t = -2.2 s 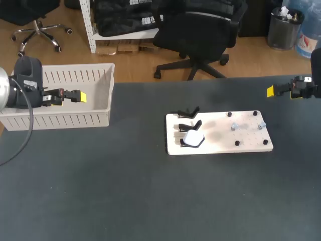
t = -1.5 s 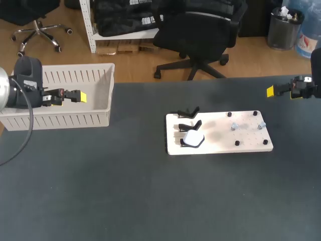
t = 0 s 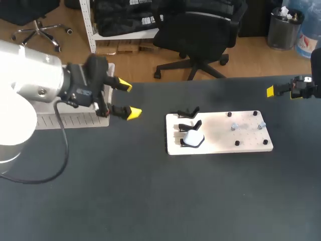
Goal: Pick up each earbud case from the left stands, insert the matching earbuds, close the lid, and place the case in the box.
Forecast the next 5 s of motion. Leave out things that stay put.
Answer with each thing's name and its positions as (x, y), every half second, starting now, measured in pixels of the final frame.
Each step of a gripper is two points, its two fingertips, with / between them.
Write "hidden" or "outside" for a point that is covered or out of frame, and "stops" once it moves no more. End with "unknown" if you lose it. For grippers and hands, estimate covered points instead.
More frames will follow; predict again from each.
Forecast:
robot's left gripper: (129, 88)/(138, 112) (149, 102)/(151, 126) (159, 113)/(162, 137) (175, 121)/(176, 141) (181, 128)/(182, 143) (184, 131)/(184, 143) (186, 134)/(186, 145) (188, 135)/(188, 145) (190, 135)/(190, 144) (191, 136)/(191, 145) (192, 137)/(192, 144)

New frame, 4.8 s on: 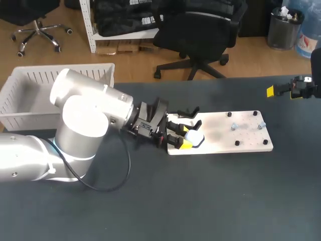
light blue earbud case: (194, 138) (194, 139) (194, 136) (194, 114) (193, 111) (195, 112) (197, 112) (200, 112) stops
robot's left gripper: (192, 137)/(192, 145) (192, 138)/(192, 144) (192, 134)/(192, 140) (195, 109)/(195, 115) (192, 111)/(192, 117) (192, 109)/(193, 115) (198, 112)/(198, 118) (200, 112)/(200, 118) stops
robot's right gripper: (270, 94)/(292, 96) (270, 94)/(292, 96) (270, 94)/(292, 96) (270, 94)/(291, 96) (270, 94)/(292, 96) (268, 94)/(290, 96) (253, 102)/(274, 100) (237, 118)/(257, 114) (219, 120)/(240, 115) (208, 121)/(228, 117) (204, 121)/(225, 117)

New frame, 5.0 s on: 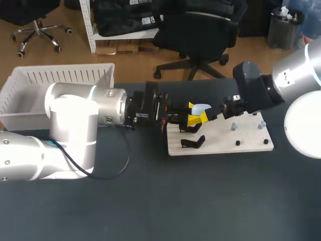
robot's right gripper: (204, 121)/(225, 117) (204, 119)/(225, 115) (205, 117)/(226, 114) (206, 107)/(227, 104) (236, 99)/(259, 90) (254, 121)/(279, 107) (255, 126)/(275, 115) (259, 127)/(271, 121) (261, 128)/(270, 123) (263, 127)/(269, 124) (264, 127)/(268, 125)

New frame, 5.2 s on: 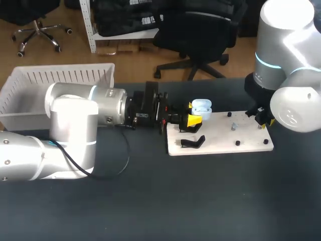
light blue earbud: hidden (261, 110) (236, 98) (218, 100) (212, 97) (207, 97) (209, 96) (210, 96) (209, 98) (207, 100) (206, 101)
robot's right gripper: (264, 126)/(268, 124) (261, 113)/(266, 111) (233, 101)/(239, 98) (218, 103)/(224, 101) (212, 99)/(218, 98) (207, 99)/(213, 98) (210, 97)/(216, 97) (207, 101)/(212, 103) (211, 101)/(216, 103) (208, 103)/(213, 105) (207, 103)/(211, 105)

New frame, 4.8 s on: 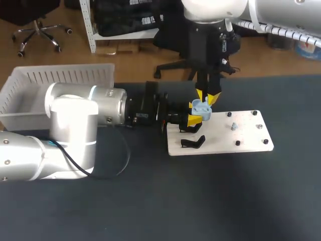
light blue earbud: (207, 100) (205, 102) (204, 103) (203, 104) (203, 104) (204, 104) (205, 105) (204, 107) (204, 109) stops
robot's right gripper: (207, 103)/(212, 105) (206, 105)/(210, 107) (205, 106)/(209, 108) (204, 107)/(208, 109) (204, 107)/(208, 109) (205, 107)/(209, 109) (206, 108)/(210, 110) (205, 110)/(209, 112) (204, 111)/(210, 113) (204, 105)/(211, 108) (225, 102)/(237, 106)

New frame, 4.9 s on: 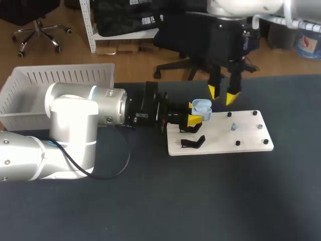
robot's right gripper: (219, 100)/(230, 105) (238, 99)/(253, 103) (240, 101)/(257, 106) (243, 110)/(257, 113) (238, 116)/(252, 119) (237, 119)/(250, 122) (233, 124)/(246, 127) (232, 126)/(243, 128) (232, 127)/(242, 128) (232, 127)/(240, 129) (233, 127)/(238, 128)

